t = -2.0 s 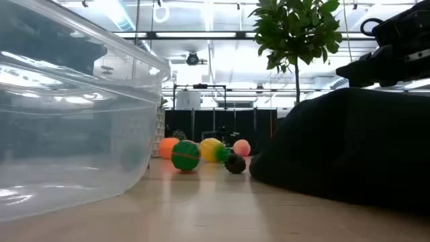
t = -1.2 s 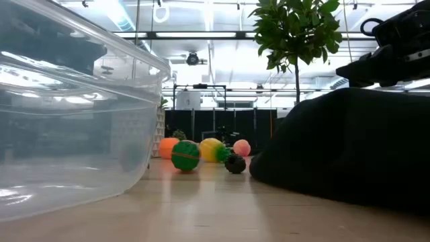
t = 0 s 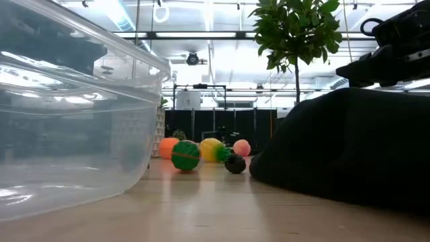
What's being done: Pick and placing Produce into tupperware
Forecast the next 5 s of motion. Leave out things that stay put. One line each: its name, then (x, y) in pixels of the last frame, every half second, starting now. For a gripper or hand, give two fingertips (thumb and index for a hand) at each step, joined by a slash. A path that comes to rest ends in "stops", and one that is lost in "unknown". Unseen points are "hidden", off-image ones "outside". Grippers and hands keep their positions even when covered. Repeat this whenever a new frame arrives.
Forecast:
robot's left gripper: (105, 51)/(103, 49) (105, 51)/(103, 49) (105, 51)/(103, 49) (106, 52)/(103, 49) (103, 16)/(101, 13) outside outside outside outside outside (213, 51)/(218, 47)
robot's right gripper: (336, 73)/(334, 73) (336, 73)/(334, 73) (336, 73)/(334, 73) (337, 71)/(335, 72) (333, 35)/(332, 38) outside outside outside outside outside outside

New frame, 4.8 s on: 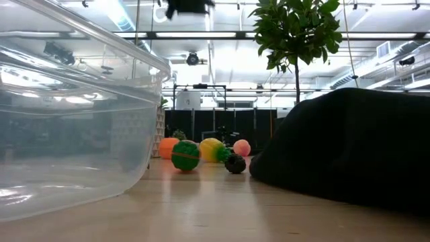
human hand: outside outside outside outside outside outside outside outside (192, 33)/(232, 10) (210, 48)/(249, 22) (220, 60)/(263, 27)
robot's left gripper: (209, 20)/(215, 13) (219, 82)/(223, 79) (228, 101)/(232, 103) (234, 91)/(241, 90) (225, 107)/(232, 106) (227, 104)/(234, 101) (238, 96)/(247, 90) (243, 109)/(251, 110) (237, 132)/(244, 133) (240, 131)/(246, 132) (245, 134)/(252, 134)

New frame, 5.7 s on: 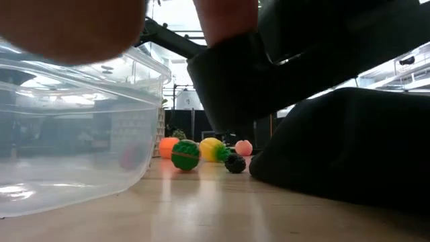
human hand: (234, 77)/(282, 34) (228, 87)/(279, 44) (241, 47)/(289, 12) (211, 35)/(253, 6) (193, 56)/(234, 24) (171, 65)/(220, 27) (141, 57)/(202, 15) (140, 42)/(198, 5) (141, 47)/(225, 5) (148, 57)/(252, 10) (171, 91)/(255, 44)
robot's left gripper: (245, 140)/(253, 140) (244, 142)/(252, 143) (244, 141)/(252, 144) (238, 127)/(246, 130) (239, 134)/(249, 133) (237, 135)/(251, 132) (232, 138)/(247, 134) (233, 138)/(249, 134) (236, 141)/(253, 135) (237, 142)/(253, 135) (237, 145)/(253, 137)

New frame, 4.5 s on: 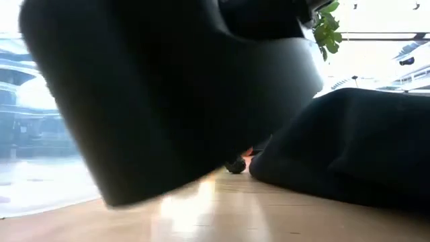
pink toy peach: (245, 148) hidden hidden hidden hidden hidden (258, 148) stops
human hand: (148, 57)/(252, 10) (171, 91)/(255, 44) (198, 114)/(255, 74) (249, 131)/(210, 98) (326, 151)/(215, 128) (400, 74)/(239, 114) outside outside outside outside outside
robot's left gripper: (237, 142)/(253, 135) (237, 145)/(253, 137) (238, 146)/(255, 136) (242, 144)/(258, 133) (246, 146)/(259, 137) (253, 140)/(254, 140) (249, 117)/(249, 117) (241, 5)/(241, 5) outside outside outside

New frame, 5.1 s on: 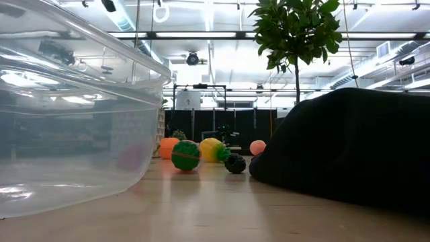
robot's left gripper: outside outside (111, 1)/(111, 0) (140, 42)/(139, 39) (156, 71)/(151, 58) (152, 98)/(157, 79) (156, 122)/(150, 110) (163, 142)/(155, 129) (156, 160)/(150, 146) (159, 157)/(153, 143) (158, 154)/(154, 146)

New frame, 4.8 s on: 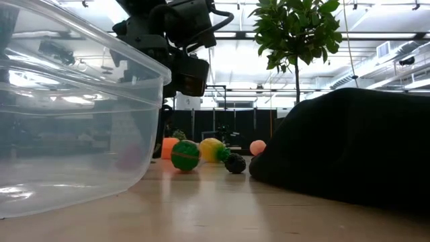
red toy radish: (134, 157) (134, 157) (135, 156) (148, 119) (135, 45) (122, 24) (110, 59) hidden hidden hidden hidden
robot's left gripper: (158, 156)/(154, 145) (157, 153)/(155, 148) (160, 153)/(160, 152) (168, 123)/(168, 122) outside (155, 17)/(155, 15) (151, 48)/(150, 47) (150, 54)/(148, 38) (222, 57)/(230, 39) (226, 134)/(229, 132) (239, 137)/(244, 130)

